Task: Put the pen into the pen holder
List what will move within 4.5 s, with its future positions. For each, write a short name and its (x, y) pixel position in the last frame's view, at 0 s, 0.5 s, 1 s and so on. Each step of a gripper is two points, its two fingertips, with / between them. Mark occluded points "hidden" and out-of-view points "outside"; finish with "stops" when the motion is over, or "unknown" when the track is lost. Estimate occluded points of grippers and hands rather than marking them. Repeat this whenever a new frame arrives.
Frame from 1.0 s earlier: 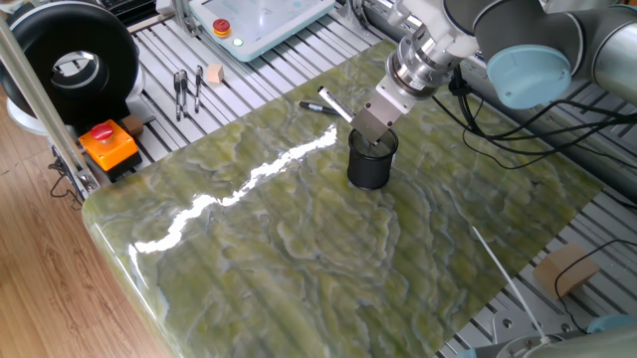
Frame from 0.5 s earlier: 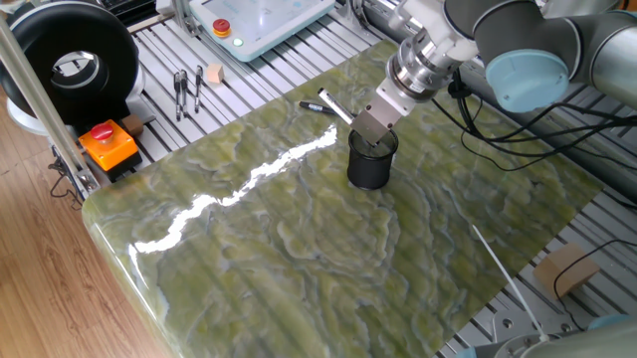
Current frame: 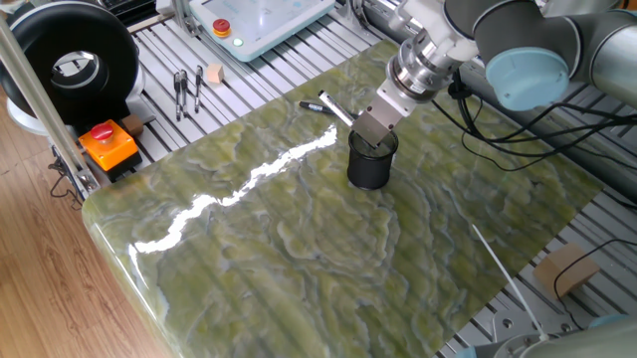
white marker pen: (350, 120) (361, 124) (359, 132) (360, 128) (360, 135) (366, 152) stops
gripper: (360, 130)/(362, 128) (360, 136)/(370, 123) (362, 135)/(372, 121) (361, 133)/(371, 120) (362, 128)/(368, 121) (361, 130)/(367, 124) (363, 131)/(370, 125) (362, 110)/(364, 108) (316, 105)/(319, 103) (292, 113)/(295, 111)

